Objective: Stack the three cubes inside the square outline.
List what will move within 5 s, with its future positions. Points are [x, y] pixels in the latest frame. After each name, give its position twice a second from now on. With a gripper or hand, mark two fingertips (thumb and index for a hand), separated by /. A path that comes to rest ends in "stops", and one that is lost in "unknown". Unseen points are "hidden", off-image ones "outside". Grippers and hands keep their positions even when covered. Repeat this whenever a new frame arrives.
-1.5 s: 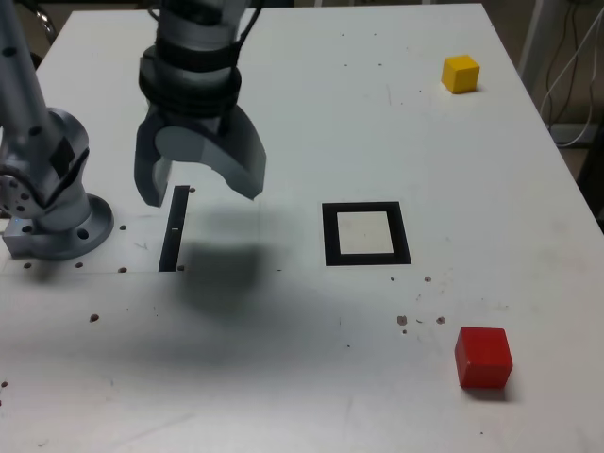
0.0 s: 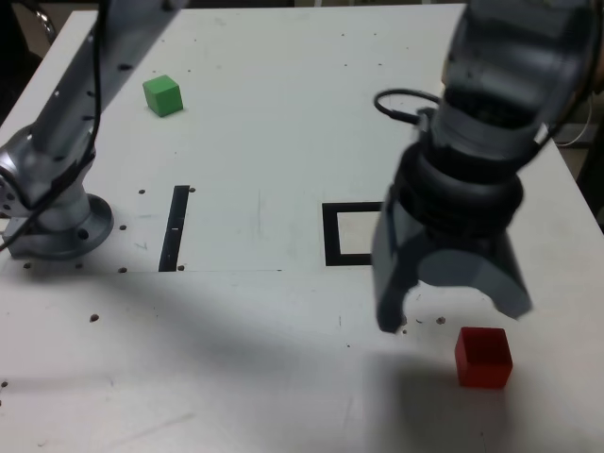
red cube: [483, 358] [483, 358] [483, 358] [480, 359] [471, 359] [393, 251] [361, 189] [362, 195] [365, 210] [363, 217] [360, 223]
gripper: [487, 324]/[384, 308] [517, 372]/[419, 356] [481, 372]/[428, 364] [464, 363]/[436, 359] [464, 363]/[436, 359] [392, 262]/[365, 257] [357, 193]/[332, 189] [361, 205]/[337, 201] [365, 231]/[342, 227] [412, 239]/[336, 226] [407, 187]/[330, 175]

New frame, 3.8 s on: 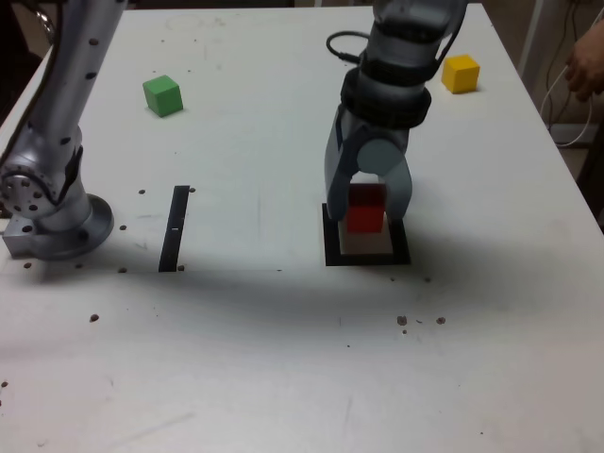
red cube: [366, 208] [364, 214] [361, 221] stops
gripper: [366, 219]/[343, 215] [406, 238]/[338, 227] [404, 221]/[328, 208] [431, 139]/[355, 130] [469, 93]/[398, 92] [499, 71]/[432, 83] [487, 59]/[427, 75] [489, 65]/[437, 82] [467, 79]/[445, 86] stops

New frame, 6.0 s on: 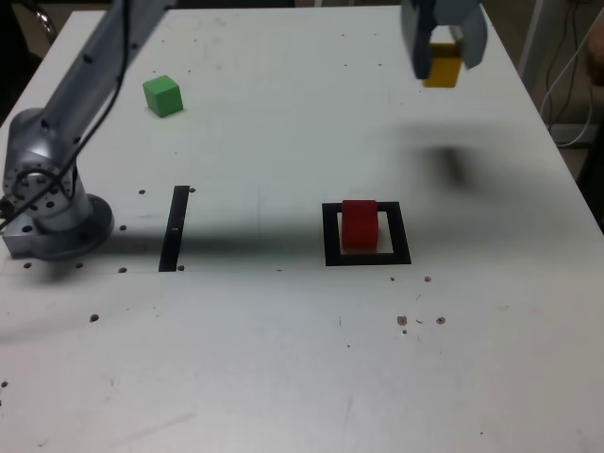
yellow cube: [442, 65] [356, 91] [320, 114] [349, 148] [361, 169] [361, 190] [362, 197] [361, 202] stops
human hand: [589, 69]/[595, 83] [580, 68]/[589, 81] [578, 67]/[585, 79] stops
gripper: [454, 71]/[430, 74] [371, 100]/[344, 99] [334, 121]/[305, 123] [366, 157]/[338, 160] [375, 176]/[346, 178] [375, 197]/[347, 198] [374, 206]/[347, 207] [421, 202]/[337, 206] [416, 198]/[332, 203] [355, 149]/[272, 151] [290, 114]/[213, 116]

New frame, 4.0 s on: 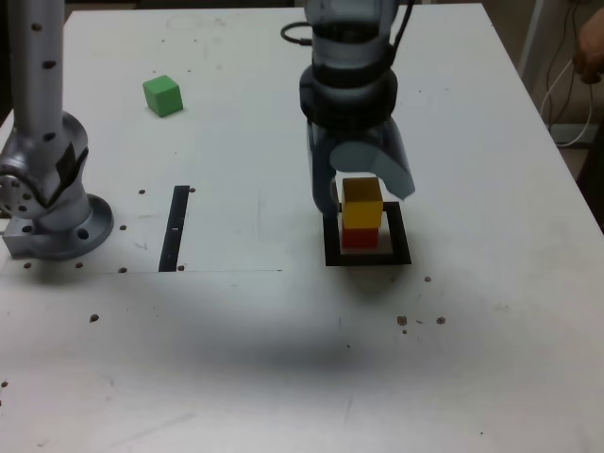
green cube: [162, 95] [162, 95] [162, 95] [162, 95] [162, 95] [162, 95] [162, 95] [163, 95] [167, 95] [171, 96] [191, 90]
gripper: [416, 198]/[332, 203] [355, 149]/[272, 151] [290, 114]/[213, 116] [245, 94]/[175, 98] [220, 86]/[156, 93] [203, 87]/[143, 96] [187, 87]/[130, 92] [182, 99]/[143, 102] [162, 96]/[148, 98] [166, 98]/[152, 99] [187, 94]/[173, 95]

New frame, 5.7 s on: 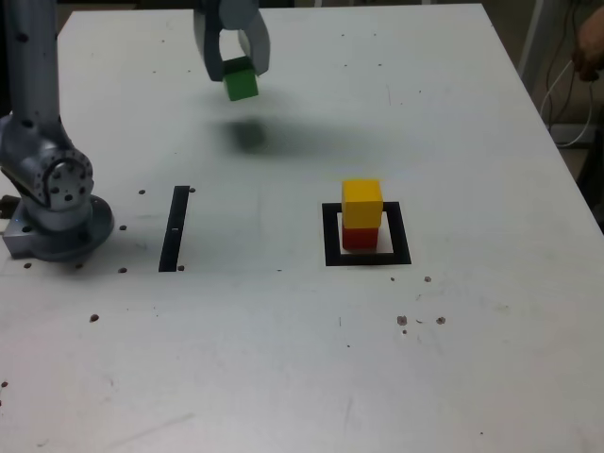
green cube: [239, 78] [283, 73] [318, 94] [345, 122] [350, 149] [354, 161] [359, 165] [362, 169] stops
human hand: [575, 68]/[583, 80] [575, 68]/[583, 80] [575, 68]/[583, 80] [575, 68]/[583, 80] [575, 68]/[583, 80] [575, 68]/[583, 80] [575, 68]/[583, 80] [575, 67]/[584, 80] [579, 67]/[587, 80] [584, 68]/[592, 81] [589, 68]/[596, 82]
gripper: [242, 81]/[226, 81] [285, 71]/[267, 70] [335, 93]/[315, 91] [349, 123]/[328, 120] [354, 153]/[333, 149] [356, 162]/[335, 158] [378, 169]/[340, 162] [422, 176]/[336, 159] [410, 164]/[323, 148] [326, 140]/[240, 125] [236, 183]/[152, 169]

